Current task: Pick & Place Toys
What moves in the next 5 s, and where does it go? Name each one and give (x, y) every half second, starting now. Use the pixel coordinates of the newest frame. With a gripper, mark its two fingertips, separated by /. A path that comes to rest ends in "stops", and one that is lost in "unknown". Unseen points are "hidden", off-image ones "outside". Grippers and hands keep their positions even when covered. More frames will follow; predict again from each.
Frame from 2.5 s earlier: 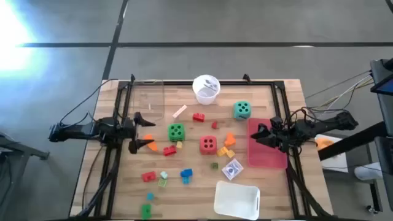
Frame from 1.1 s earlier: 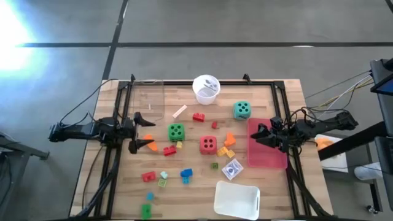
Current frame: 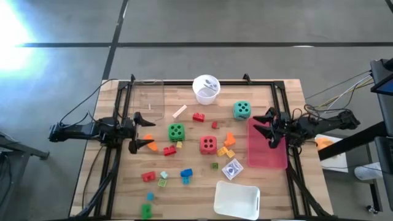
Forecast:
robot's left gripper: (156, 126)/(154, 141) (156, 126)/(154, 141) (149, 117)/(140, 126) (152, 117)/(146, 124) (155, 121)/(156, 134) (157, 129)/(160, 142) (141, 141)/(153, 146) (140, 143)/(153, 142) (142, 144)/(156, 141) (144, 145)/(158, 143) (147, 147)/(157, 146)
robot's right gripper: (252, 124)/(252, 117) (249, 114)/(252, 111) (242, 114)/(246, 109) (236, 114)/(241, 110) stops

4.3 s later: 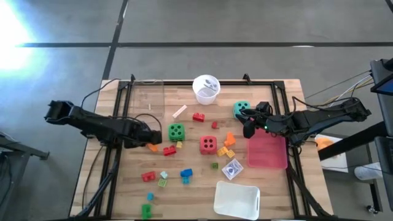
orange toy brick: (150, 142) (150, 144) (150, 145) (152, 149) (168, 138) (176, 136) (182, 136) (187, 136) (189, 136) (190, 135) (214, 123)
robot's left gripper: (143, 144)/(157, 142) (145, 146)/(157, 146) (150, 148)/(155, 148) (154, 150)/(159, 151) (169, 139)/(173, 141) (180, 138)/(182, 139) (186, 141)/(188, 143) (189, 139)/(191, 142) (189, 138)/(192, 142) (187, 137)/(192, 143) (180, 136)/(186, 142)
robot's right gripper: (236, 115)/(241, 110) (236, 115)/(241, 110) (236, 115)/(241, 110) (232, 118)/(236, 114) (208, 124)/(213, 120) (192, 128)/(198, 122) (191, 130)/(196, 123) (192, 130)/(196, 125) (195, 126)/(195, 125) (198, 125)/(198, 125) (225, 116)/(225, 116)

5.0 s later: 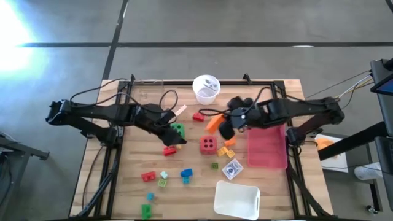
orange toy brick: (214, 123) (237, 129) (253, 131) hidden hidden hidden hidden hidden (257, 134) stops
robot's left gripper: (180, 136)/(186, 142) (164, 136)/(172, 144) (159, 135)/(167, 143) (159, 133)/(167, 141) (159, 132)/(167, 141) (159, 133)/(167, 141) (159, 132)/(167, 141) (159, 132)/(167, 141) (159, 131)/(168, 139) (159, 132)/(167, 139) (156, 132)/(164, 141)
robot's right gripper: (225, 116)/(225, 116) (259, 123)/(259, 123) (265, 132)/(265, 132) (269, 131)/(269, 131) (270, 131)/(270, 131) (265, 129)/(265, 129) (265, 130)/(265, 130) (262, 130)/(266, 130) (258, 132)/(269, 131) (251, 131)/(261, 127) (222, 131)/(226, 121)

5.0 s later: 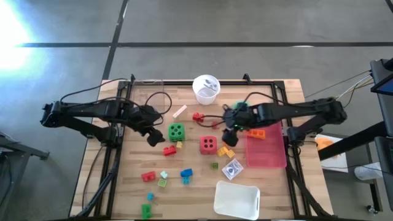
large red die: (208, 145) (208, 145) (208, 145) (208, 145) (208, 145) (208, 145) (206, 145) (204, 145) (202, 145) (198, 142) (195, 130)
robot's left gripper: (156, 132)/(164, 141) (150, 130)/(158, 139) (150, 129)/(158, 138) (150, 129)/(158, 138) (150, 128)/(159, 137) (150, 127)/(159, 136) (151, 127)/(160, 136) (152, 128)/(160, 136) (152, 128)/(160, 137) (155, 129)/(163, 137) (167, 126)/(172, 134)
robot's right gripper: (222, 131)/(226, 121) (210, 145)/(211, 133) (207, 143)/(209, 132) (207, 143)/(214, 135) (205, 145)/(215, 141) (206, 142)/(215, 139) (208, 144)/(218, 142) (203, 144)/(212, 145) (205, 143)/(208, 143) (200, 142)/(202, 141) (202, 129)/(202, 129)

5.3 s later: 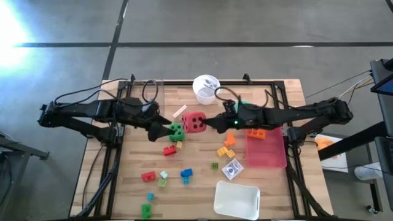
large red die: (194, 122) (191, 118) (190, 116) (189, 116) (189, 116) (187, 117) (183, 119) (182, 121) (181, 123) (180, 125) (174, 118)
robot's left gripper: (172, 123)/(176, 132) (181, 119)/(181, 126) (181, 118)/(181, 126) (181, 115)/(183, 118) (183, 108)/(183, 114) (189, 111)/(185, 117) (188, 120)/(182, 126) (185, 124)/(181, 127) (178, 122)/(175, 124) (173, 121)/(171, 122) (168, 113)/(167, 114)
robot's right gripper: (203, 120)/(203, 120) (201, 115)/(201, 115) (201, 115)/(201, 115) (201, 114)/(201, 114) (201, 115)/(201, 115) (192, 118)/(192, 118) (191, 117)/(191, 117) (192, 116)/(192, 116) (192, 116)/(192, 115) (192, 119)/(191, 115) (195, 114)/(195, 110)

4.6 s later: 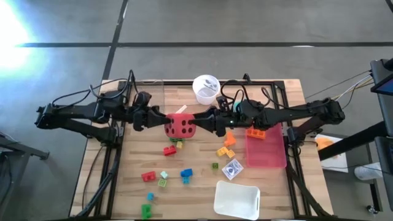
large red die: (180, 126) (173, 116) (164, 108) (150, 104) (146, 105) (145, 108) (145, 110) stops
robot's left gripper: (173, 120)/(171, 122) (166, 110)/(165, 111) (156, 105)/(158, 106) (144, 101)/(146, 101) (143, 102)/(145, 102) (141, 106)/(143, 107) (146, 108)/(147, 109) (146, 110)/(146, 110) (146, 112)/(147, 112) (143, 111)/(149, 115) (143, 111)/(152, 118)
robot's right gripper: (192, 119)/(192, 115) (197, 112)/(197, 108) (205, 111)/(207, 107) (205, 113)/(209, 108) (206, 114)/(210, 109) (208, 113)/(212, 109) stops

